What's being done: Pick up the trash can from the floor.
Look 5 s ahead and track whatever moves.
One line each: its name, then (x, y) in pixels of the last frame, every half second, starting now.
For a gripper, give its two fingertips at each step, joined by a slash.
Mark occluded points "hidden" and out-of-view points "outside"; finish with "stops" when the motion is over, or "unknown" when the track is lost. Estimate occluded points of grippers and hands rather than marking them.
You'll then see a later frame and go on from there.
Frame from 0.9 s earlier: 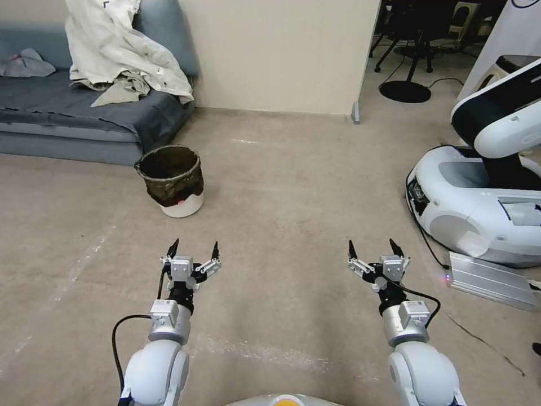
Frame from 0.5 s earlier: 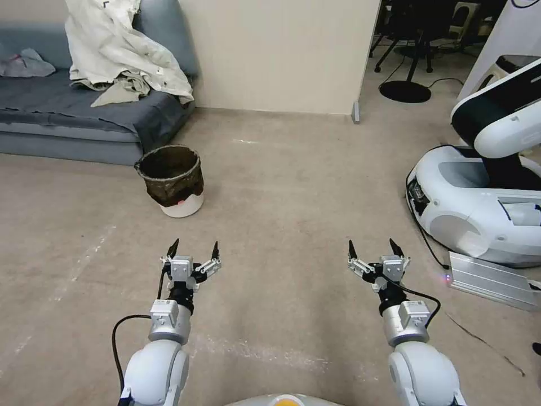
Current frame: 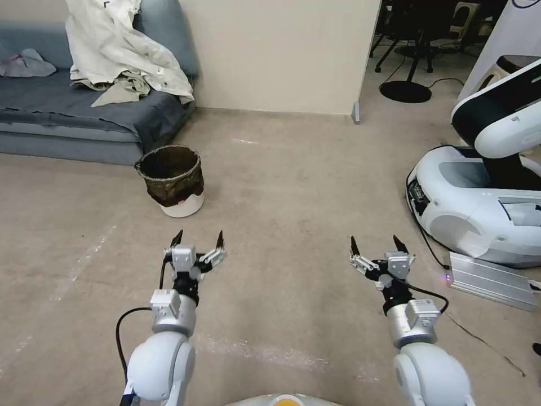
trash can with dark liner: (172, 180) (172, 180) (172, 180) (189, 176) (238, 168) (260, 167) (269, 173) (269, 186) (268, 201) (267, 216) (267, 231)
robot's left gripper: (186, 224)/(226, 223) (175, 220)/(217, 217) (167, 226)/(210, 222) (163, 229)/(207, 224) (158, 230)/(202, 224) (155, 231)/(200, 224) (153, 231)/(198, 224) (156, 230)/(200, 224) (156, 230)/(199, 223) (157, 230)/(201, 223) (164, 229)/(205, 221)
robot's right gripper: (398, 231)/(355, 232) (406, 226)/(361, 226) (408, 225)/(363, 225) (407, 225)/(363, 225) (404, 222)/(360, 223) (401, 221)/(358, 223) (398, 222)/(356, 224) stops

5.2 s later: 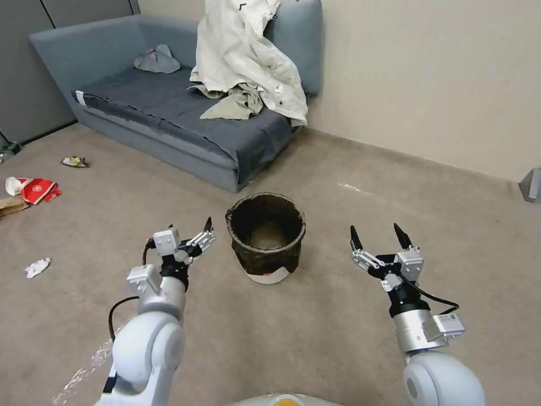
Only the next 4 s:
trash can with dark liner: (266, 237) (266, 237) (266, 237) (266, 237) (264, 239) (263, 240) (259, 241) (253, 242) (251, 242)
robot's left gripper: (174, 225)/(212, 217) (197, 229)/(228, 221) (211, 218)/(239, 210) (218, 225)/(243, 217) (223, 227)/(236, 223) (231, 227)/(232, 226) (225, 216)/(227, 216) (214, 224)/(216, 223) (213, 228)/(215, 227)
robot's right gripper: (396, 222)/(353, 224) (400, 221)/(357, 222) (406, 222)/(362, 222) (411, 222)/(367, 221) (410, 222)/(366, 221) (409, 222)/(365, 221) stops

